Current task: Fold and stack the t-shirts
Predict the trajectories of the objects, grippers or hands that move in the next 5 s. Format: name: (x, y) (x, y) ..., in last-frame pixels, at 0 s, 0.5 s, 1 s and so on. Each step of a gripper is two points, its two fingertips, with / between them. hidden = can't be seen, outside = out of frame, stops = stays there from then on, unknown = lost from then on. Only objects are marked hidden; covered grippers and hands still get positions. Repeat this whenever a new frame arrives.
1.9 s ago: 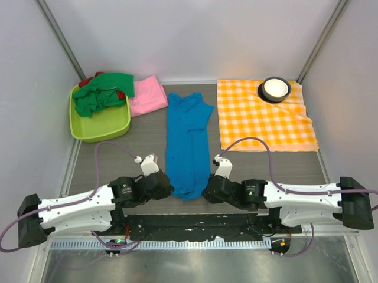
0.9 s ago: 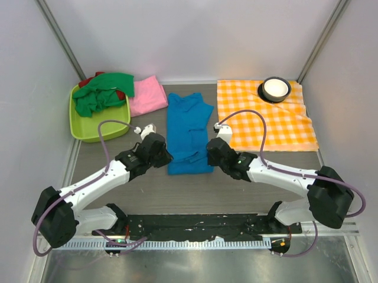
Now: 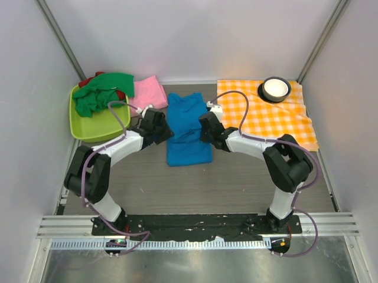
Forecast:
blue t-shirt: (188, 129) (188, 129) (188, 129) (188, 129) (188, 129) (188, 129) (187, 137) (186, 147) (186, 143) (187, 138) (187, 136)
robot's left gripper: (166, 138)/(173, 134) (158, 125)/(173, 115) (169, 165)/(185, 157) (165, 164)/(182, 156) (173, 160)/(175, 159) (172, 160)/(172, 159) (170, 163)/(171, 163) (171, 182)/(172, 182) (171, 159)/(171, 159) (171, 143)/(171, 143) (170, 128)/(171, 128)
robot's right gripper: (204, 135)/(205, 135) (195, 114)/(213, 117) (203, 149)/(222, 150) (205, 153)/(224, 154) (203, 155)/(221, 156) (201, 155)/(212, 157) (206, 161)/(206, 161) (204, 182)/(205, 182) (202, 157)/(203, 157) (209, 135)/(209, 135) (205, 125)/(205, 125)

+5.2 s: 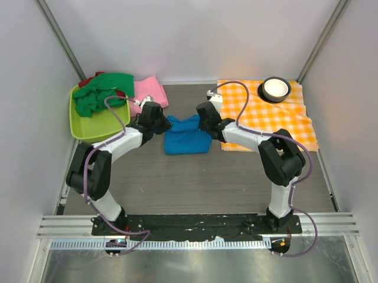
blue t-shirt: (187, 136) (189, 132) (189, 132) (189, 131) (189, 131) (190, 132) (192, 133) (193, 136) (192, 139) (191, 142) (189, 144)
robot's left gripper: (170, 125)/(171, 124) (159, 125)/(174, 115) (148, 159)/(164, 149) (143, 160)/(159, 149) (143, 159)/(157, 148) (145, 153)/(158, 142) (147, 151)/(159, 139) (159, 158)/(167, 144) (169, 154)/(172, 140) (173, 149)/(173, 136) (176, 154)/(177, 141)
robot's right gripper: (204, 122)/(205, 122) (195, 113)/(214, 114) (192, 153)/(206, 139) (194, 174)/(200, 155) (191, 163)/(197, 146) (190, 150)/(197, 136) (191, 147)/(191, 147) (196, 149)/(196, 148) (193, 148)/(194, 147) (192, 149)/(193, 148) (186, 148)/(187, 146)

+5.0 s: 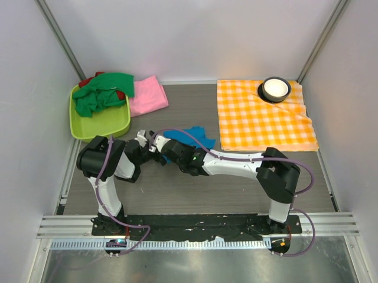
blue t-shirt: (188, 144) (190, 146) (191, 132) (189, 110) (175, 91) (155, 90) (147, 92) stops
robot's left gripper: (176, 154)/(177, 141) (178, 153)/(178, 153) (179, 132)/(180, 132) (185, 104)/(185, 104) (169, 80)/(170, 80) (148, 83)/(148, 82) (134, 95)/(134, 94) (118, 101)/(128, 86) (121, 127)/(131, 111) (112, 133)/(125, 116) (133, 134)/(153, 126)
robot's right gripper: (186, 147)/(186, 146) (188, 155)/(191, 150) (195, 155)/(212, 142) (198, 166)/(217, 157) (195, 172)/(214, 163) (192, 173)/(211, 164) (191, 174)/(210, 165) (190, 175)/(209, 166) (184, 156)/(205, 149) (185, 143)/(205, 138) (191, 123)/(211, 121)

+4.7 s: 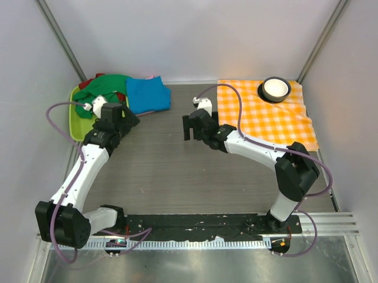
robot's left gripper: (119, 132)/(135, 118) (141, 137)/(161, 130) (142, 147)/(162, 141) (140, 149)/(160, 142) (141, 149)/(161, 142) (141, 149)/(161, 142) (147, 127)/(167, 120) (148, 101)/(165, 95) (147, 93)/(163, 87) (141, 98)/(156, 91) (143, 100)/(159, 93)
robot's right gripper: (187, 132)/(207, 129) (194, 115)/(214, 114) (161, 97)/(178, 97) (144, 92)/(154, 93) (154, 95)/(162, 99) (155, 100)/(168, 104) (185, 90)/(204, 92) (199, 114)/(219, 114) (193, 124)/(212, 123) (191, 127)/(209, 126) (192, 126)/(210, 126)

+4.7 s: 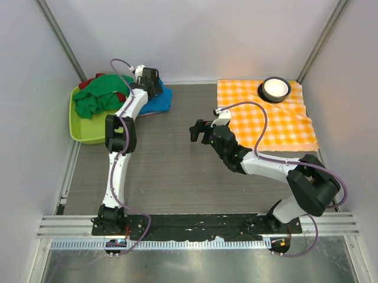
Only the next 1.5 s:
blue t-shirt: (150, 97) (157, 98) (164, 99) (172, 101)
folded pink t-shirt: (149, 97) (156, 99) (163, 100) (170, 101)
robot's left gripper: (141, 100)/(156, 92) (149, 101)/(164, 95) (166, 102)/(182, 97) (163, 101)/(181, 97)

